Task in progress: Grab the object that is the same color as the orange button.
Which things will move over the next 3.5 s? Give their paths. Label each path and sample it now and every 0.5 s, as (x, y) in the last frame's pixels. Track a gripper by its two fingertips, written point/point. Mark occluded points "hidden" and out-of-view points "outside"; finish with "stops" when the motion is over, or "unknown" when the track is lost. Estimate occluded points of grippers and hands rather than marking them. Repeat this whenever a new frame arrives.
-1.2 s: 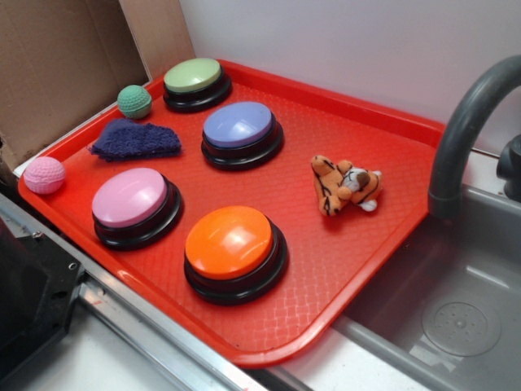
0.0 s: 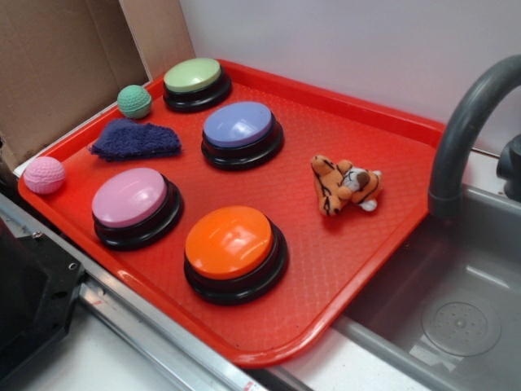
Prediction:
orange plush tiger: (345, 186) (345, 186) (345, 186) (345, 186) (341, 190) (262, 148) (139, 71) (41, 10)
robot's right gripper: outside (318, 28)/(338, 50) (355, 99)/(369, 135) (358, 157)/(368, 197) (346, 190)/(352, 233) (341, 210)/(345, 240) (186, 113)/(201, 138) outside

